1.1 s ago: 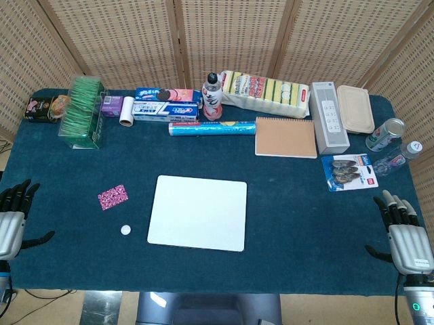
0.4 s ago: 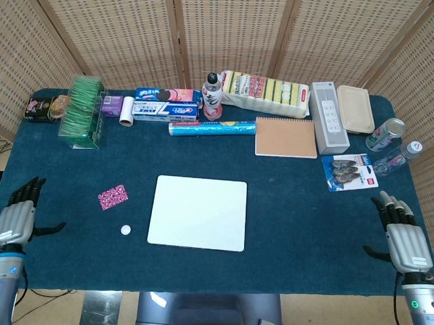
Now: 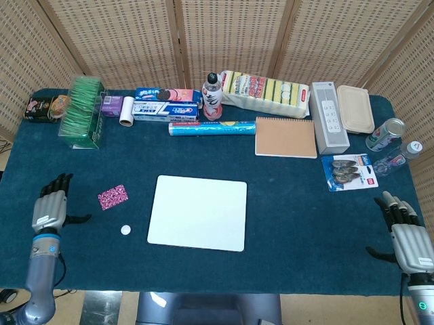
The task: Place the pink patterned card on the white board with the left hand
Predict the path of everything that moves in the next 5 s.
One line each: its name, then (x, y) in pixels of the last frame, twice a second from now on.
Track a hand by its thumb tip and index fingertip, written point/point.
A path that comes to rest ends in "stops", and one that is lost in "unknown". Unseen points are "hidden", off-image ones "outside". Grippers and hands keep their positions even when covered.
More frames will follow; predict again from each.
pink patterned card: (113, 197) (113, 197) (113, 197) (113, 197) (113, 197) (113, 197) (115, 192) (151, 191) (183, 204) (184, 208) (184, 208)
left robot hand: (91, 216)/(72, 175) (111, 210)/(98, 183) (114, 209)/(104, 186) (116, 208)/(105, 186) (116, 207)/(107, 188) (117, 207)/(108, 190) (117, 202)/(110, 183) (151, 202)/(149, 180) (179, 214)/(181, 188) (172, 220)/(179, 177) (141, 226)/(146, 182)

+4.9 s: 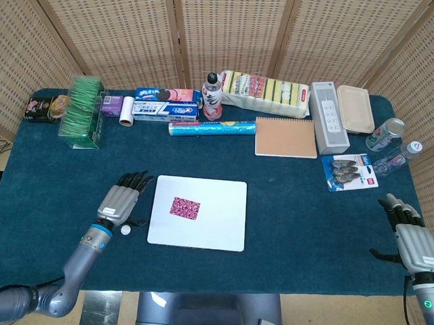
white round magnet: (125, 230) (125, 230) (125, 230) (125, 230) (125, 230) (127, 230) (144, 214) (176, 204) (178, 205) stops
left robot hand: (147, 221)/(152, 177) (117, 242)/(123, 202) (123, 235)/(125, 214) (123, 235)/(125, 219) (126, 236)/(125, 223) (128, 236)/(128, 223) (146, 221)/(144, 207) (177, 211)/(177, 198) (178, 211)/(178, 199) (179, 213)/(182, 193) (172, 217)/(180, 173)

